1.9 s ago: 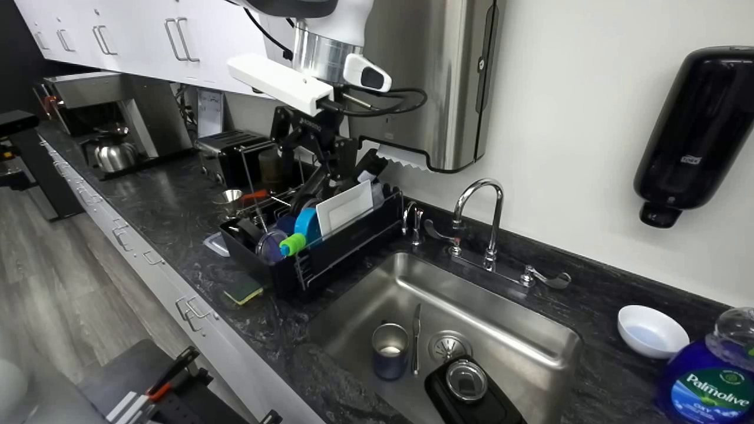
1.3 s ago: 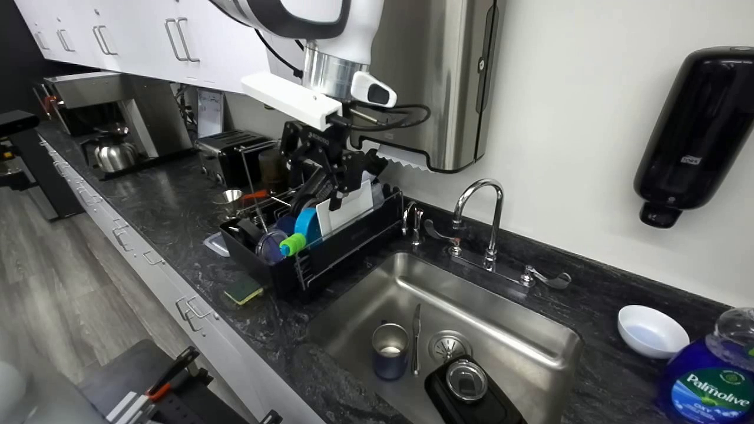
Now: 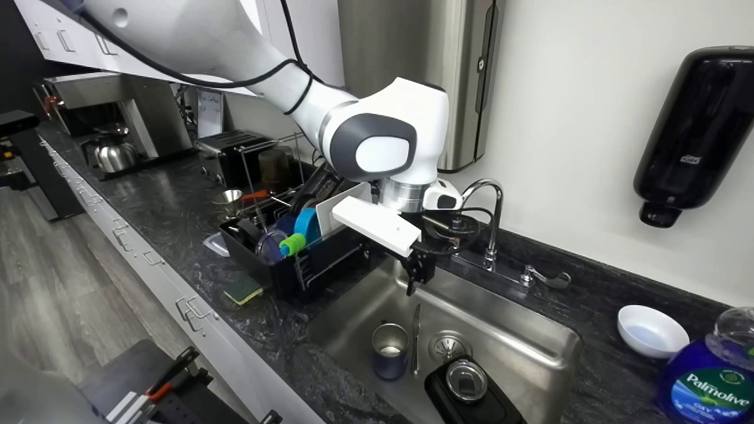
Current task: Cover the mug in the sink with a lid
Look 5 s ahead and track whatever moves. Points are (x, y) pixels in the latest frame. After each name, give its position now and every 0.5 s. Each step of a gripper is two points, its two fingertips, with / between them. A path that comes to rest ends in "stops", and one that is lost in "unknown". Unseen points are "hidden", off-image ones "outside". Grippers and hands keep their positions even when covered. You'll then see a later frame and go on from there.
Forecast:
gripper: (413, 291)/(375, 270) (413, 289)/(376, 268) (413, 289)/(376, 268) (413, 289)/(376, 268) (413, 289)/(376, 268) (413, 289)/(376, 268) (413, 289)/(376, 268) (406, 271)/(371, 253) (427, 274)/(394, 258) (452, 312)/(418, 291) (459, 329)/(426, 306)

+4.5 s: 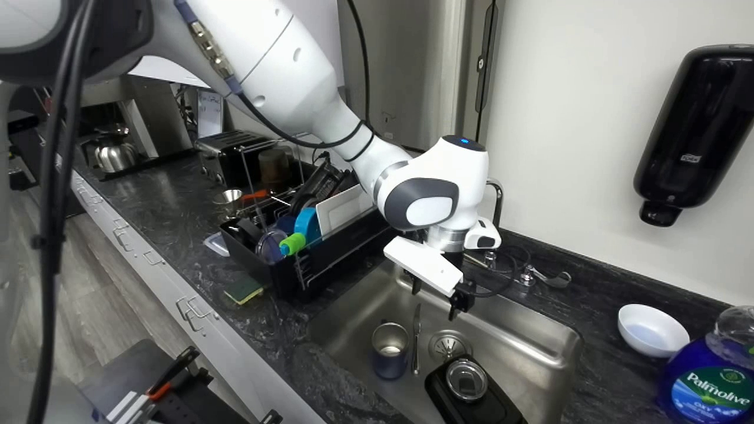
gripper: (453, 315)/(419, 293) (459, 329)/(426, 305) (446, 330)/(415, 308) (448, 334)/(417, 313) (463, 354)/(431, 332) (463, 371)/(433, 347) (463, 371)/(433, 347) (467, 376)/(437, 352) (471, 376)/(449, 359) (466, 371)/(457, 364) (464, 368)/(460, 365)

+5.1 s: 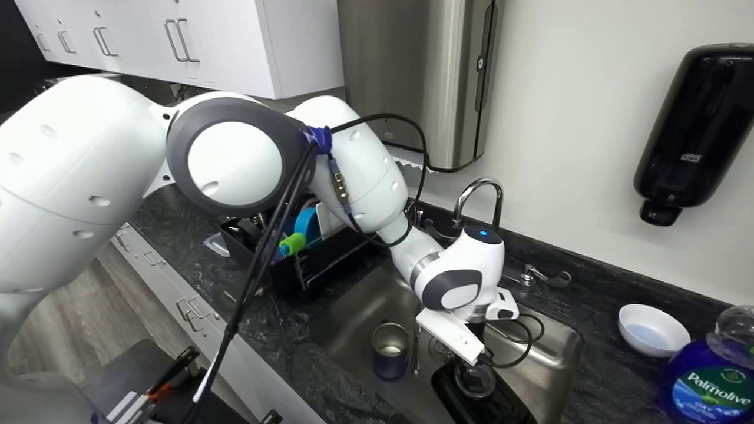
clear round lid: (475, 379) (474, 388) (469, 390) (469, 390) (469, 390) (470, 390) (471, 390) (474, 391) (477, 392) (475, 392) (455, 383)
gripper: (464, 368)/(460, 365) (464, 377)/(460, 374) (459, 372)/(454, 369) (454, 360)/(449, 357) (446, 373)/(433, 365) (463, 381)/(433, 365) (471, 388)/(446, 377) (464, 385)/(457, 382) (466, 383)/(462, 382) (468, 379)/(465, 377) (441, 369)/(437, 367)

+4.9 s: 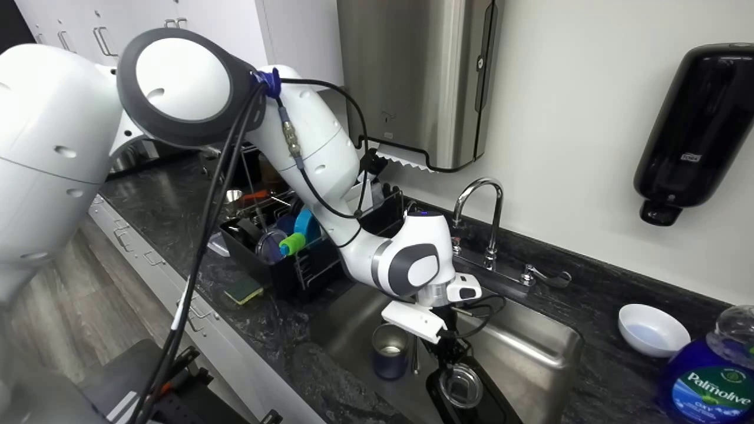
clear round lid: (461, 385) (439, 378) (424, 365) (409, 345) (389, 329) (383, 324) (384, 328) (392, 336) (394, 342) stops
gripper: (451, 373)/(447, 371) (423, 364)/(420, 362) (419, 354)/(415, 352) (403, 331)/(400, 328) (382, 314)/(380, 311) (379, 310)/(377, 308) (378, 315)/(376, 312) (385, 323)/(382, 320) (388, 328)/(386, 326) (390, 331)/(385, 327) (397, 337)/(379, 324)

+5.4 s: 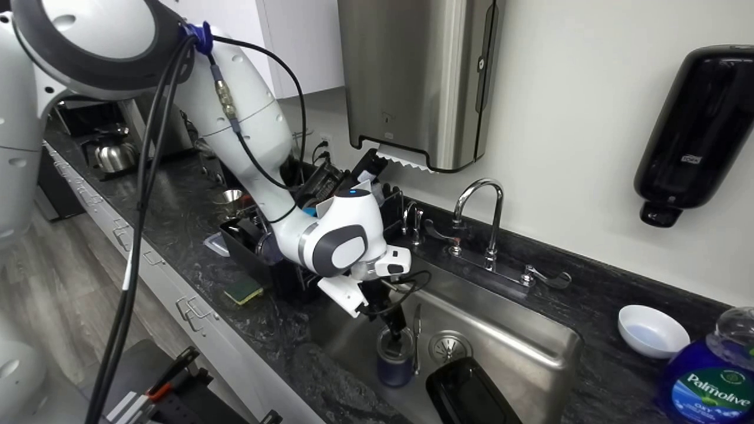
gripper: (398, 336)/(375, 319) (404, 337)/(376, 319) (414, 340)/(386, 327) (406, 336)/(396, 332) (402, 341)/(401, 341) stops

